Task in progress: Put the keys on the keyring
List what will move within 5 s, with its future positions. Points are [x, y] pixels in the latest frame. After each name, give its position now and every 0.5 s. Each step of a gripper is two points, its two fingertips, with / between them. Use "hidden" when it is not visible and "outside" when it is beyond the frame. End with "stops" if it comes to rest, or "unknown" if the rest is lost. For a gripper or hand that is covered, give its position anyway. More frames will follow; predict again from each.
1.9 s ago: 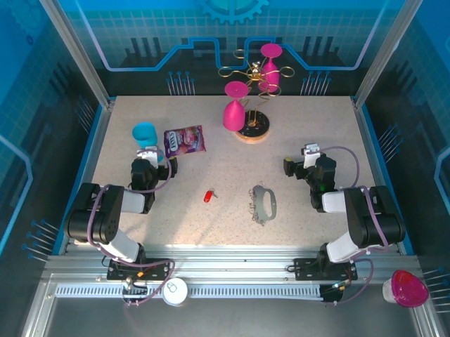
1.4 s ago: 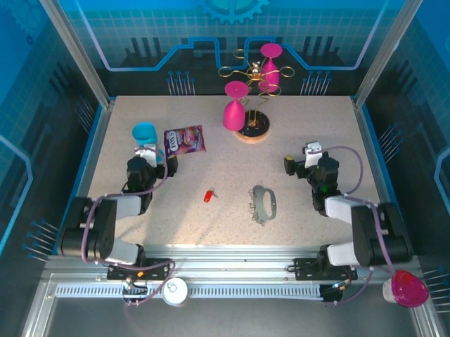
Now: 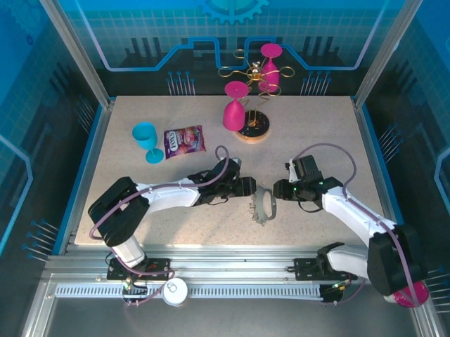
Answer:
metal keyring holder plate: [263, 205] [263, 205] [263, 205] [262, 206] [262, 206] [261, 206] [261, 206] [261, 206] [261, 206] [260, 203] [255, 196]
robot's left gripper: [238, 187]/[253, 186] [230, 200]/[243, 195] [223, 196]/[236, 191] [219, 195]/[231, 191] [218, 196]/[230, 191] [217, 197]/[229, 192] [215, 197]/[227, 192] [214, 196]/[225, 191] [213, 197]/[224, 192] [203, 193]/[215, 188] [185, 188]/[198, 185]
robot's right gripper: [276, 191]/[284, 192] [262, 177]/[269, 176] [261, 181]/[268, 179] [257, 183]/[263, 182] [252, 187]/[258, 186] [251, 185]/[261, 185] [251, 185]/[260, 191] [254, 186]/[258, 190] [255, 188]/[255, 188] [255, 185]/[255, 185] [256, 184]/[256, 184]

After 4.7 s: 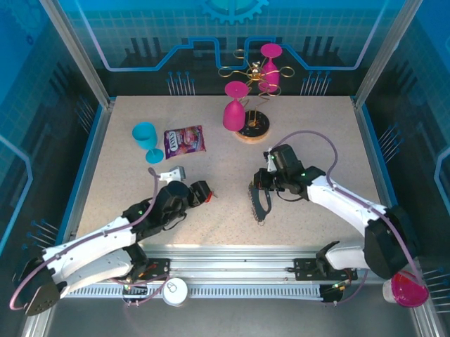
metal keyring holder plate: [260, 201] [252, 193] [246, 199] [240, 196] [235, 200] [232, 206] [231, 203] [232, 200] [234, 197] [232, 197] [231, 204]
robot's left gripper: [194, 190]/[206, 185] [183, 187]/[196, 185] [184, 181]/[198, 182] [191, 168]/[202, 173] [216, 176]/[220, 187] [226, 186]/[227, 194] [227, 190]/[228, 194] [227, 193]/[227, 193] [230, 188]/[230, 188] [233, 192]/[233, 193] [233, 189]/[234, 197]
robot's right gripper: [255, 181]/[255, 181] [254, 182]/[254, 182] [245, 184]/[246, 184] [240, 186]/[240, 186] [237, 185]/[238, 185] [233, 191]/[233, 191] [230, 193]/[230, 193] [238, 191]/[240, 181] [240, 195]/[242, 186] [236, 193]/[237, 189] [235, 192]/[235, 191]

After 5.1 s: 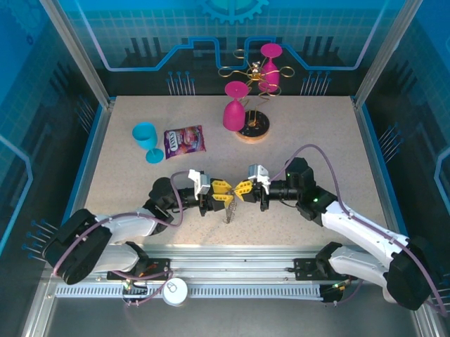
robot's left gripper: [232, 189]/[233, 197] [230, 192]/[231, 198] [231, 193]/[232, 198] [232, 198]/[232, 198] [232, 194]/[232, 194] [234, 190]/[234, 190] [233, 188]/[233, 192] [229, 186]/[230, 195] [231, 191]/[232, 197] stops
robot's right gripper: [236, 191]/[236, 191] [237, 191]/[237, 191] [236, 196]/[236, 196] [234, 197]/[234, 196] [243, 194]/[244, 186] [237, 190]/[238, 185] [235, 190]/[235, 189] [235, 189]/[235, 188] [233, 195]/[233, 194] [236, 193]/[237, 185] [238, 195]/[239, 188]

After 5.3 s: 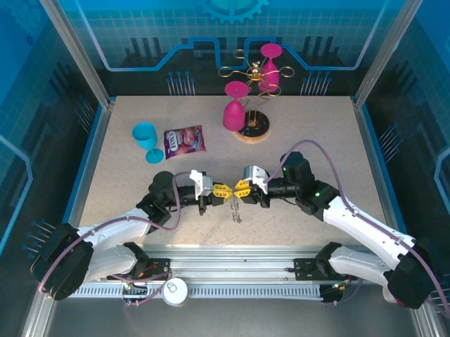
metal keyring holder plate: [236, 206] [235, 206] [234, 206] [229, 206] [214, 200] [200, 194] [186, 191] [182, 194] [183, 194] [184, 195] [187, 195]
key with red tag: hidden hidden hidden hidden hidden hidden [210, 196] [210, 196] [209, 196] [209, 194] [223, 200]
robot's left gripper: [233, 193]/[233, 193] [233, 193]/[233, 194] [232, 193]/[233, 196] [231, 196]/[231, 196] [218, 185]/[218, 185] [204, 179]/[204, 179] [180, 182]/[180, 182] [176, 185]/[177, 185] [177, 185]/[177, 185] [177, 186]/[177, 186] [181, 187]/[181, 187]
robot's right gripper: [236, 194]/[236, 189] [235, 194]/[235, 191] [235, 194]/[235, 194] [234, 197]/[234, 195] [242, 182]/[244, 178] [233, 180]/[235, 177] [212, 188]/[218, 184] [209, 191]/[215, 188] [210, 194]/[214, 191] [211, 192]/[212, 192] [223, 194]/[223, 194]

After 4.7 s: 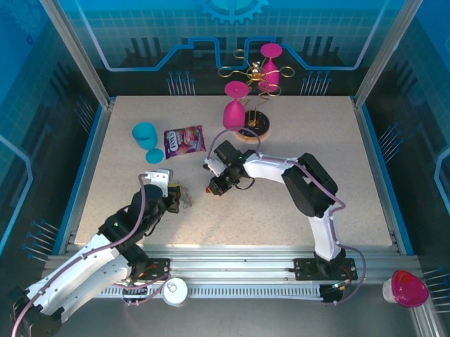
metal keyring holder plate: [184, 195] [190, 195] [194, 195] [196, 195] [196, 195] [197, 195] [197, 195] [197, 195] [197, 195] [199, 196] [221, 205]
key with red tag: [210, 192] [231, 206] [240, 214] [242, 215] [242, 215] [242, 215] hidden hidden [240, 216] [237, 214] [240, 202]
robot's left gripper: [177, 186]/[177, 186] [185, 186]/[185, 186] [191, 185]/[191, 185] [191, 186]/[191, 186] [192, 186]/[192, 186] [192, 186]/[192, 186] [192, 186]/[192, 186] [192, 186]/[192, 186] [192, 186]/[192, 186] [194, 187]/[194, 187] [219, 196]/[219, 196]
robot's right gripper: [212, 192]/[212, 192] [238, 209]/[238, 209] [245, 219]/[247, 217] [241, 216]/[247, 213] [241, 214]/[245, 211] [241, 216]/[245, 213] [241, 218]/[244, 215] [241, 218]/[243, 216] [242, 218]/[243, 217] [242, 211]/[242, 211] [242, 195]/[242, 194]

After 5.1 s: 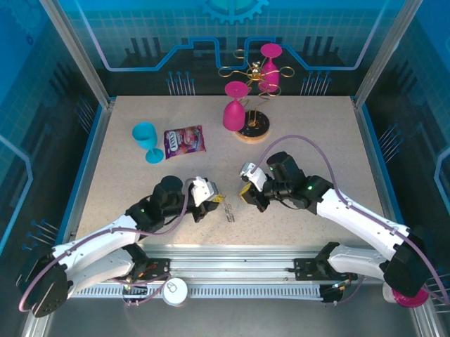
key with red tag: [241, 199] [235, 205] [231, 203] [231, 202] [233, 199] [240, 194] [236, 195] [232, 199] [231, 201] [230, 203] [228, 206]
robot's right gripper: [241, 195]/[242, 194] [236, 201]/[237, 200] [233, 200]/[233, 200] [234, 199]/[234, 199] [235, 196]/[235, 196] [241, 191]/[241, 191] [237, 190]/[237, 190] [232, 195]/[232, 195] [232, 196]/[232, 195] [231, 199]/[231, 198] [230, 200]/[230, 199]

